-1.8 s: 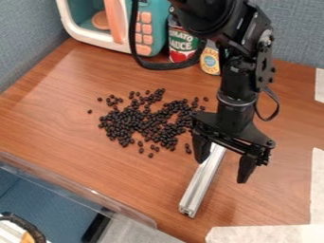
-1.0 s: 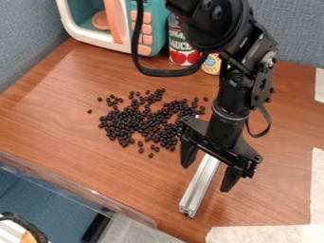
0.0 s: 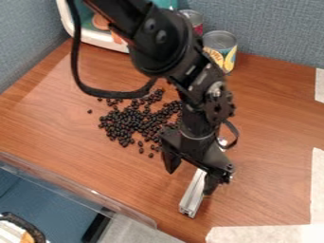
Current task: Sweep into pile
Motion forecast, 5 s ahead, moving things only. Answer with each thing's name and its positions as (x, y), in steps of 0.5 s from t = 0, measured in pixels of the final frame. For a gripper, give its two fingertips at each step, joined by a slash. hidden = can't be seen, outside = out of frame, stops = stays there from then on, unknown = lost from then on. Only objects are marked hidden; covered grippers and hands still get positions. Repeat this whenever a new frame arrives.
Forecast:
silver aluminum bar: (205, 176) (204, 176) (201, 175) (200, 174) (201, 174) (202, 174) (203, 168) (206, 154) (209, 141) (216, 134) (223, 127)
black robot gripper: (171, 172)/(207, 194) (178, 165)/(213, 184) (188, 167)/(213, 181) (193, 169)/(213, 180) (192, 168)/(221, 182) (191, 168)/(227, 183) (196, 163)/(222, 175) (199, 149)/(222, 158) (202, 135)/(221, 142) (208, 129)/(228, 135) (214, 124)/(234, 127)

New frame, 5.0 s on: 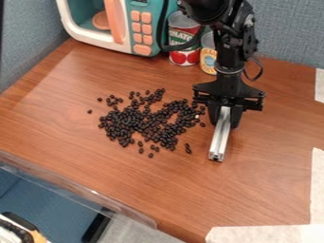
silver aluminum bar: (223, 127) (192, 119) (170, 122) (151, 126) (140, 129) (161, 123) (205, 111) (222, 121) (226, 132) (212, 145) (187, 156)
black beans: (148, 121) (144, 121) (137, 123) (127, 125) (120, 126) (118, 126) stops
black robot gripper: (214, 124)/(234, 127) (183, 116)/(202, 118) (161, 119)/(180, 120) (142, 122)/(161, 124) (131, 126)/(150, 128) (153, 119)/(172, 122) (197, 107)/(216, 111) (215, 119)/(233, 123) (218, 128)/(237, 133) (206, 140)/(224, 147) (184, 149)/(200, 159)

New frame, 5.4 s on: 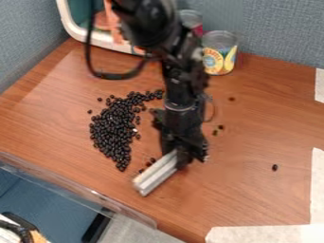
silver aluminum bar: (167, 165) (142, 159) (122, 152) (110, 146) (112, 141) (143, 120) (191, 111) (235, 110) (257, 115) (243, 120) (224, 122)
black beans: (117, 126) (117, 125) (112, 123) (109, 122) stops
black robot gripper: (167, 157)/(181, 168) (142, 150)/(155, 162) (120, 143)/(133, 154) (107, 138)/(120, 149) (109, 133)/(122, 143) (137, 114)/(151, 124) (185, 107)/(200, 115) (230, 106)/(246, 113) (251, 111)/(267, 118) (235, 117)/(254, 122) (216, 120)/(235, 124)

